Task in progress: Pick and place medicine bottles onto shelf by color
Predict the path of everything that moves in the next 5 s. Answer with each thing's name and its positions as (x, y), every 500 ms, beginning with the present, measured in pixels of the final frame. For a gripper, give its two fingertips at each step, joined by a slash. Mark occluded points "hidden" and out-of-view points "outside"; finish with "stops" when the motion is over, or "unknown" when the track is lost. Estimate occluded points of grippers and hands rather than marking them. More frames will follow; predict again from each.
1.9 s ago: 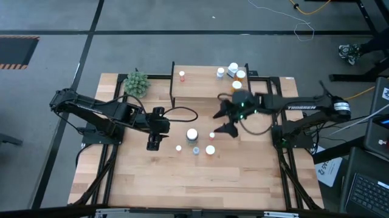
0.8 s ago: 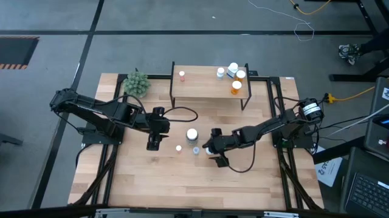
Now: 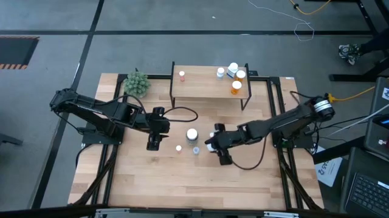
orange pill bottle with white cap: (211, 148) (211, 113) (211, 91) (210, 86) stops
robot's left gripper: (170, 129)/(169, 135) (170, 129)/(169, 135) (170, 129)/(169, 135) (170, 129)/(169, 136) (170, 129)/(169, 136) (170, 129)/(169, 136) (170, 129)/(169, 136) (170, 128)/(169, 135) (176, 131)/(175, 138) (179, 143)/(178, 150) (180, 145)/(178, 152)
robot's right gripper: (210, 151)/(209, 143) (208, 107)/(211, 99) (209, 90)/(213, 83) (206, 88)/(210, 81) (204, 85)/(209, 76) (209, 97)/(212, 88) (213, 135)/(212, 125) (211, 141)/(211, 131) (211, 139)/(212, 130) (211, 140)/(212, 131) (210, 139)/(210, 133)

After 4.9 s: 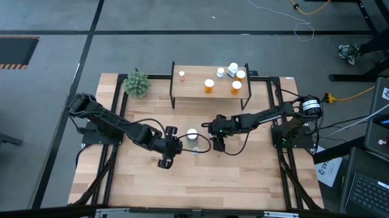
small pink bottle with white cap: (212, 136) (211, 133) hidden hidden hidden hidden (222, 88) stops
robot's right gripper: (210, 139)/(210, 132) (209, 134)/(210, 130) (213, 108)/(215, 103) (219, 86)/(221, 83) (219, 89)/(221, 86) (219, 87)/(222, 82) (219, 78)/(222, 73) (229, 73)/(232, 67) (242, 72)/(245, 66) (247, 74)/(250, 68) (249, 76)/(252, 70)

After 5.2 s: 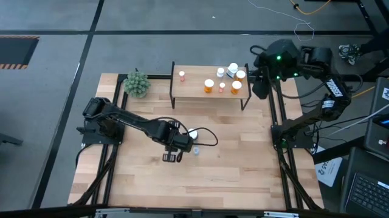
robot's left gripper: (177, 141)/(177, 144) (185, 105)/(184, 109) (189, 61)/(190, 64) (181, 55)/(183, 58) (178, 62)/(179, 65) (177, 65)/(178, 68) (176, 67)/(178, 70) (177, 67)/(178, 70) (177, 67)/(178, 70) (178, 69)/(180, 72) (180, 68)/(181, 72)
robot's right gripper: (248, 81)/(251, 76) (253, 110)/(256, 106) (234, 125)/(235, 120) (230, 130)/(231, 125) (231, 133)/(231, 128) stops

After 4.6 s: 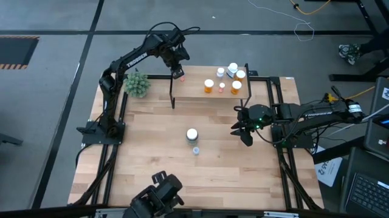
robot's left gripper: (179, 69)/(180, 72) (180, 68)/(181, 72) (181, 66)/(183, 71) (185, 58)/(187, 63) (178, 78)/(179, 85) (167, 100)/(167, 107) (143, 110)/(143, 117) (153, 114)/(153, 121) (157, 122)/(157, 128) (158, 124)/(158, 130) (159, 126)/(159, 132)
robot's right gripper: (231, 134)/(231, 129) (231, 134)/(232, 129) (232, 134)/(233, 129) (232, 134)/(232, 129) (217, 144)/(215, 138) (200, 155)/(199, 149) (195, 157)/(195, 151) (195, 157)/(194, 151) (195, 156)/(196, 147) stops

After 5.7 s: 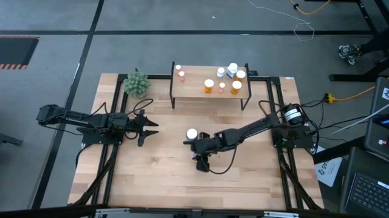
small pale blue bottle: (194, 151) (185, 120) (197, 67) (198, 66) (199, 72) (198, 78) hidden hidden (197, 79) stops
robot's right gripper: (193, 158)/(194, 153) (182, 121)/(183, 114) (193, 69)/(196, 65) (195, 69)/(198, 65) (198, 75)/(201, 71) (196, 78)/(199, 74) (190, 74)/(196, 67) (180, 98)/(180, 87) (190, 137)/(189, 125) stops

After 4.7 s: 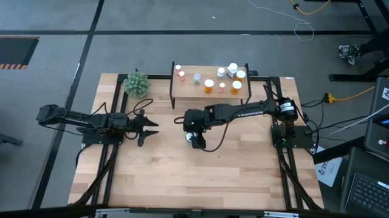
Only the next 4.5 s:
large clear bottle with white cap: (192, 137) (192, 137) (192, 136) (191, 134) (186, 114) (187, 88) (191, 85) stops
robot's right gripper: (190, 140)/(190, 128) (189, 139)/(189, 127) (192, 137)/(193, 125) (192, 136)/(193, 126) (183, 115)/(186, 105) (187, 87)/(192, 78) (192, 86)/(197, 78) (190, 84)/(196, 75) (189, 71)/(195, 61) (204, 100)/(207, 89)

